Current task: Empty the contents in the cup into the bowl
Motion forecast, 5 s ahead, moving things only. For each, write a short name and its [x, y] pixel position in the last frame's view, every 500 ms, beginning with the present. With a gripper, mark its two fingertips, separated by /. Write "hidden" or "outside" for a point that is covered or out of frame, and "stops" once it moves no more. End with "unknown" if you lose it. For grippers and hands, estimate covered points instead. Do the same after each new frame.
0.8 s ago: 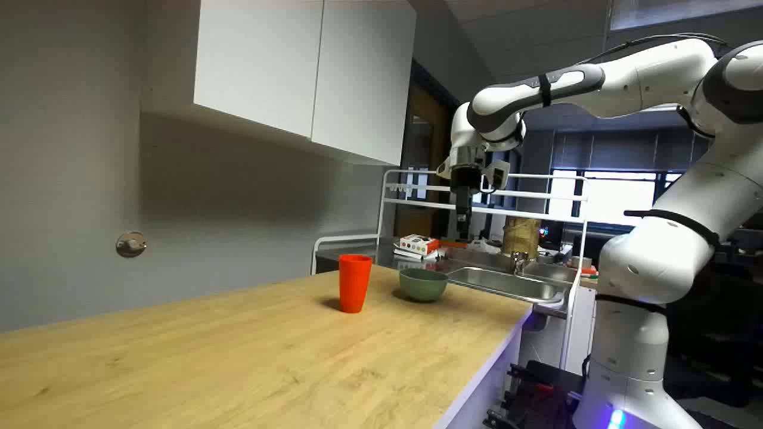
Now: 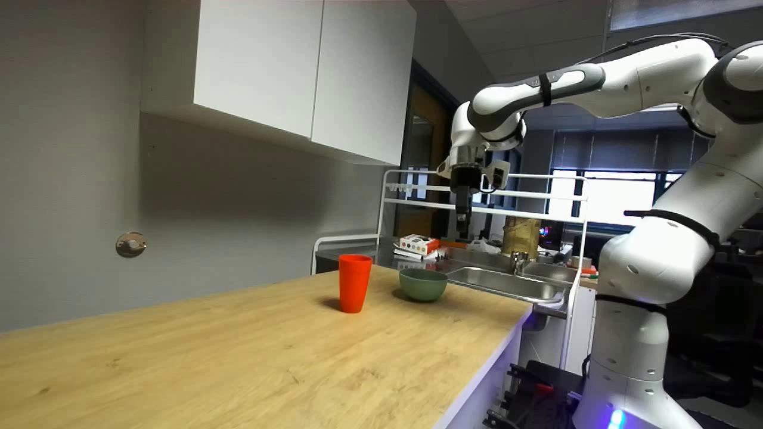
orange plastic cup: [354, 282] [354, 282] [354, 282] [354, 282] [354, 282] [352, 282] [348, 282] [346, 279] [351, 258] [370, 234] [385, 225]
gripper: [464, 238]/[461, 232] [449, 236]/[445, 231] [409, 231]/[401, 226] [376, 246]/[364, 243] [354, 255]/[340, 254] [349, 269]/[335, 268] [344, 270]/[338, 270] [344, 264]/[343, 264] [345, 243]/[344, 242] [374, 217]/[373, 216] [392, 212]/[392, 210]

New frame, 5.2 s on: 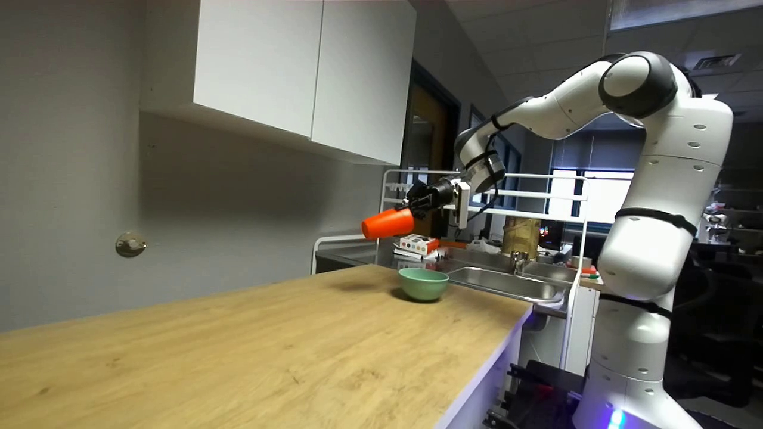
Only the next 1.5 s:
orange plastic cup: [389, 223] [395, 234] stops
gripper: [397, 212]/[397, 211] [406, 225]/[406, 224] [411, 231]/[411, 230] [413, 224]/[413, 223]

